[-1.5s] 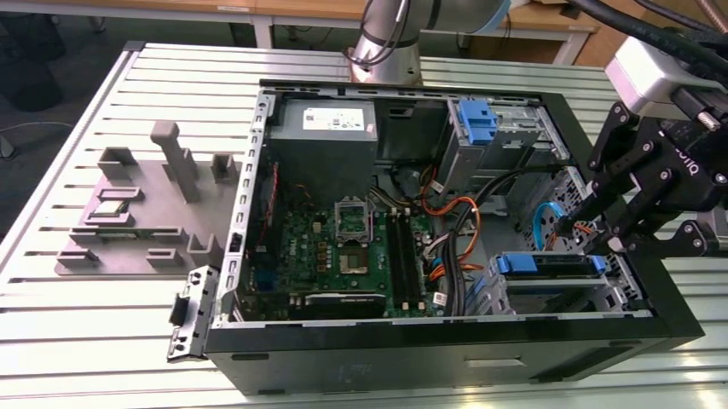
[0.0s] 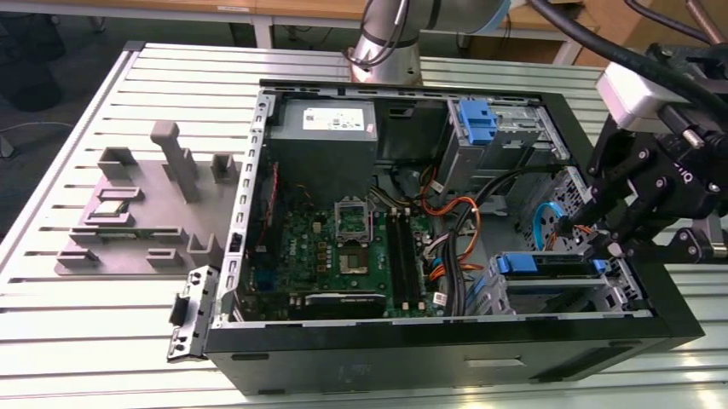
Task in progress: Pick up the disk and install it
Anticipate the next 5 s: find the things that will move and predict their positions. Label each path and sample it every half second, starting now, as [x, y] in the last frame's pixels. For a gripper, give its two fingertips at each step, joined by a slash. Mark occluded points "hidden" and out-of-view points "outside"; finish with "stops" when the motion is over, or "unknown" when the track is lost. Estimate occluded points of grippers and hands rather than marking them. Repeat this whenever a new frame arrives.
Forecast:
gripper: [581, 223]/[593, 254] [581, 224]/[593, 256] [574, 226]/[586, 257] [567, 228]/[579, 259] [566, 228]/[578, 259] [562, 223]/[573, 253] stops

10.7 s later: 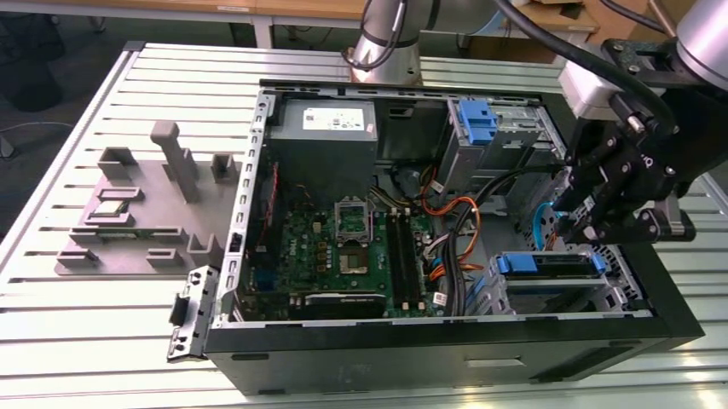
gripper: [561, 209]/[572, 238] [567, 207]/[578, 235] [568, 210]/[579, 238] [566, 216]/[577, 244] [565, 221]/[576, 248] [565, 223]/[576, 250] [565, 224]/[576, 250] [569, 234]/[571, 240] stops

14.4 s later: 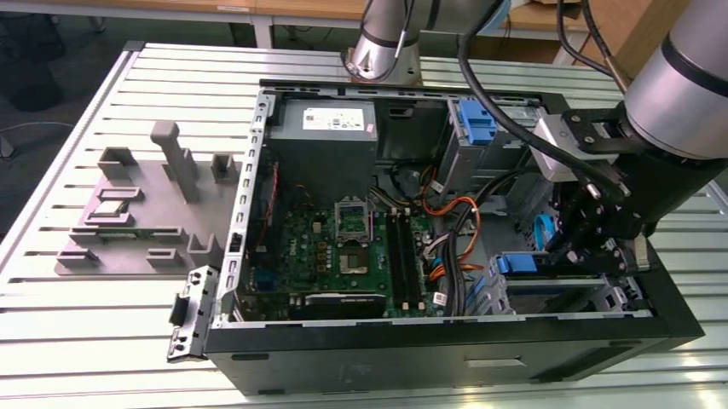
gripper: [555, 249]/[560, 261] [559, 245]/[564, 257] [570, 234]/[575, 246] [567, 234]/[573, 246] [565, 234]/[570, 246] [568, 234]/[574, 246] [572, 234]/[577, 246] stops

